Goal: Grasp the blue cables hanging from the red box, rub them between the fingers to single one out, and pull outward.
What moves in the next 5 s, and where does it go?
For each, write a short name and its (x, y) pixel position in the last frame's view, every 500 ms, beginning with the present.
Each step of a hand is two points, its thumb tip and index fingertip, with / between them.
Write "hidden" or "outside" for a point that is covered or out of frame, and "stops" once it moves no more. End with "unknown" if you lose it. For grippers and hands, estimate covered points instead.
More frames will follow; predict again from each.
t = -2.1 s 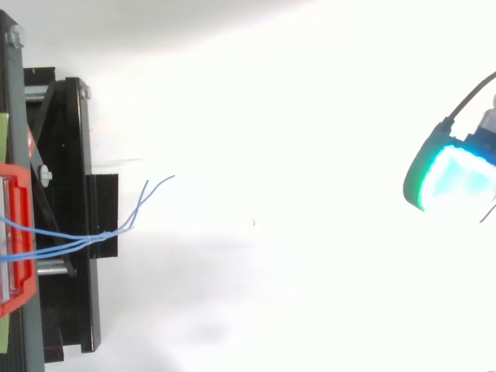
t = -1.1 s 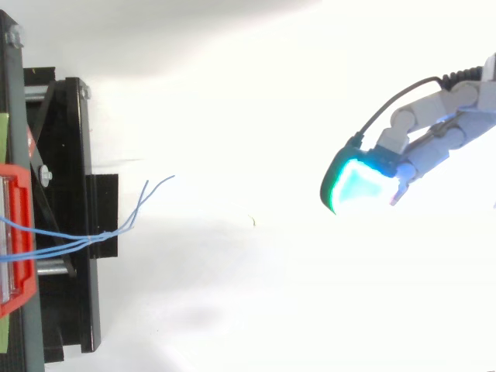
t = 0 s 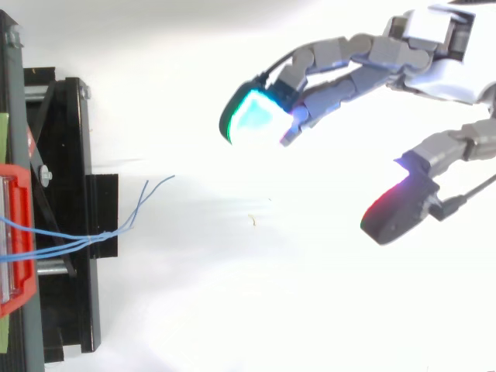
blue cables: (81, 236) (81, 236) (81, 236) (78, 238) (68, 244) (71, 247) (76, 253) (82, 252) (91, 244) (92, 236) (94, 235)
robot hand: (361, 229)/(242, 148) (246, 225)/(166, 157) (168, 252)/(106, 190) (148, 276)/(91, 219) (138, 301)/(79, 246) (132, 295)/(84, 254) (133, 308)/(91, 281) (136, 319)/(98, 291) (132, 279)/(112, 275) (132, 259)/(115, 258) (136, 260)/(118, 252)

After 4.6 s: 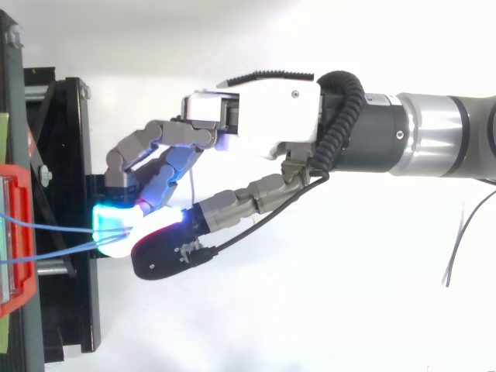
blue cables: (91, 235) (94, 235) (99, 232) (104, 235) (107, 240) (112, 241) (115, 240) (111, 238) (107, 239) (110, 249) (109, 245)
robot hand: (132, 256)/(115, 255) (138, 261)/(119, 251) (141, 260)/(124, 251) (150, 270)/(128, 253) (160, 283)/(133, 254) (163, 288)/(136, 255) (158, 283)/(137, 256) (153, 276)/(140, 257) (155, 279)/(140, 258) (165, 292)/(138, 259) (155, 284)/(137, 260)

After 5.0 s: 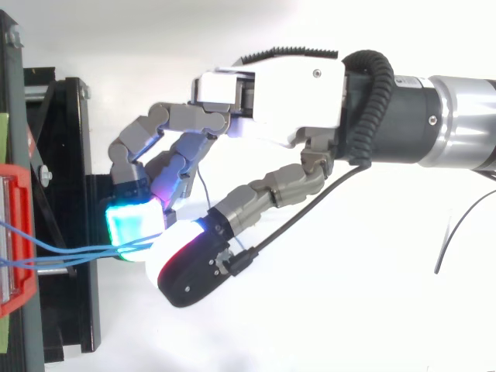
blue cables: (109, 245) (107, 244) (102, 250) (87, 264) (84, 265) (84, 262) (82, 260) (91, 257) (109, 253) (120, 250) (118, 250)
robot hand: (155, 284)/(137, 260) (149, 275)/(140, 258) (159, 287)/(137, 257) (161, 291)/(135, 257) (154, 282)/(136, 257) (145, 270)/(139, 257) (144, 263)/(145, 257) (163, 270)/(162, 259) (215, 258)/(213, 246) (252, 250)/(249, 238) (253, 253)/(250, 241)

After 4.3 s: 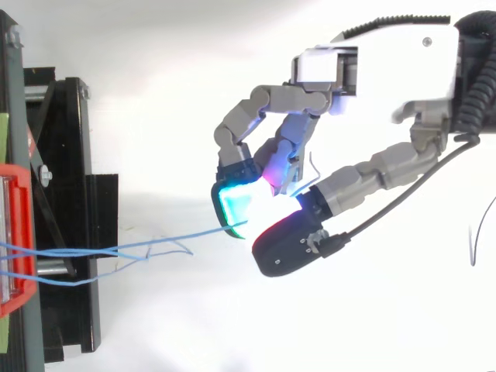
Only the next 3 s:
robot hand: (252, 248)/(249, 236) (253, 252)/(250, 240) (254, 256)/(251, 244) stops

